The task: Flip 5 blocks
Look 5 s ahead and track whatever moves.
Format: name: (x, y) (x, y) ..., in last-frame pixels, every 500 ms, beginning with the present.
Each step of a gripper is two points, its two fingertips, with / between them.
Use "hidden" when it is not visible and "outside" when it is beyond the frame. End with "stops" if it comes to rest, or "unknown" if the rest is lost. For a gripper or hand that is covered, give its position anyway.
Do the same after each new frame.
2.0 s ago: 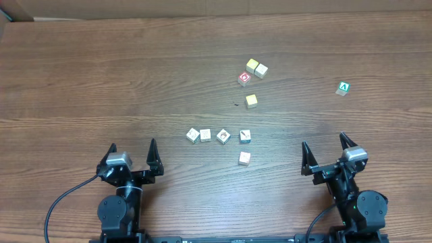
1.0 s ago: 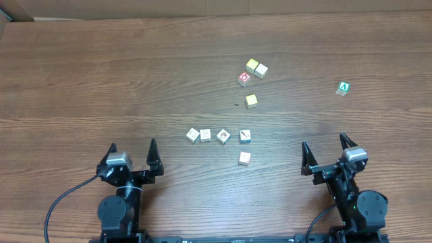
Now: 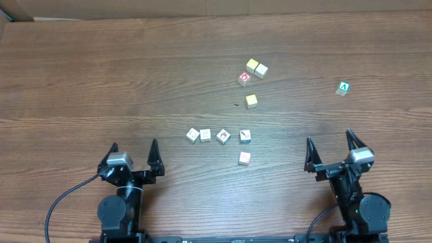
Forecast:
robot's left gripper: (115, 146)/(148, 142) (123, 138)/(155, 133) (135, 116)/(168, 109) (138, 122)/(170, 115) (138, 124)/(170, 117) stops
robot's right gripper: (310, 138)/(346, 131) (295, 132)/(328, 118) (270, 112)/(296, 110) (222, 149)/(251, 145) (222, 149)/(254, 150) (240, 162)/(266, 169) (237, 161)/(256, 166) (242, 162)/(250, 164) (260, 170)/(269, 171) (258, 201)/(267, 201) (258, 200)/(270, 201)

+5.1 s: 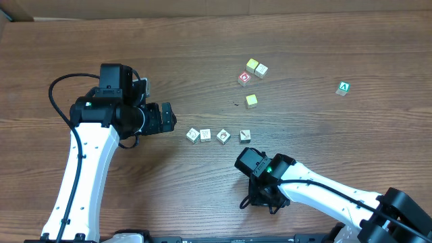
robot's left gripper: (138, 127)/(170, 120) (140, 126)/(168, 120) (174, 128)/(196, 131) (191, 134)/(212, 141) (181, 128)/(195, 133) (187, 133)/(198, 138) (189, 137)/(197, 141) (185, 135)/(197, 139) (185, 135)/(196, 139) (189, 139)/(194, 141) (187, 125)/(192, 126)
robot's right gripper: (258, 199)/(270, 201) (249, 180)/(274, 182) (257, 159)/(284, 165) (259, 168)/(287, 173) (258, 171)/(286, 176) stops

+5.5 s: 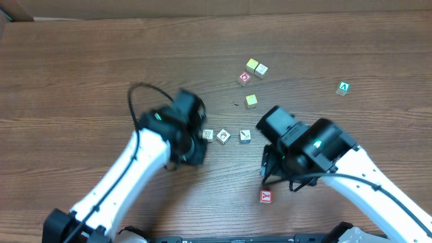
robot's left gripper: (194, 159)/(198, 160) (233, 201)/(238, 202) (248, 198)/(253, 199) (248, 203)/(254, 204) (250, 203)/(255, 203) (250, 202)/(256, 203) (249, 197)/(256, 198) (245, 196)/(259, 197) (223, 176)/(245, 176) (194, 129)/(215, 129) (196, 133)/(212, 135)
robot's right gripper: (269, 166)/(297, 172) (307, 136)/(332, 150) (319, 135)/(341, 149) (318, 135)/(341, 149) stops

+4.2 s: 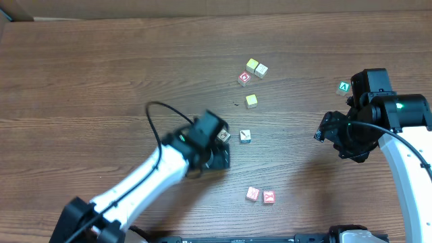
white block with letter W: hidden (208, 136) (205, 136) (203, 137) hidden hidden hidden hidden hidden hidden (238, 192)
robot's left gripper: (202, 159)/(225, 157) (195, 130)/(215, 132) (199, 132)/(209, 134) (201, 137)/(205, 137) (204, 140)/(207, 140) (232, 185)/(235, 186) (237, 189)/(241, 190) (236, 189)/(242, 191) (237, 190)/(242, 191) (233, 190)/(247, 193) (233, 179)/(245, 182)

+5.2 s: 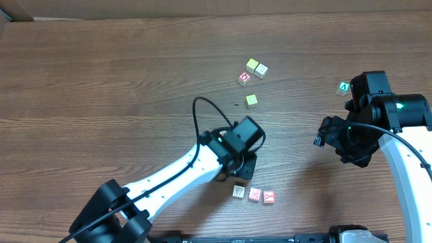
robot's left gripper: (235, 164)/(251, 167) (207, 125)/(225, 129) (214, 137)/(226, 144) (219, 134)/(227, 139) (222, 137)/(224, 138) (210, 133)/(213, 133) (213, 179)/(216, 180) (219, 188)/(221, 188) (220, 185)/(223, 186) (223, 187)/(225, 187) (223, 189)/(227, 190)

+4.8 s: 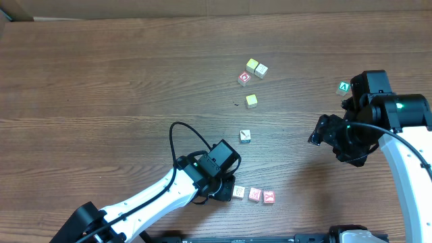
robot's left gripper: (224, 190)/(226, 190) (220, 188)/(229, 190) (224, 184)/(233, 186) (225, 140)/(239, 141) (232, 135)/(249, 138) (238, 137)/(248, 138) (227, 135)/(231, 135) (207, 175)/(211, 175) (214, 192)/(218, 192) (214, 190)/(218, 190) (207, 188)/(211, 189)

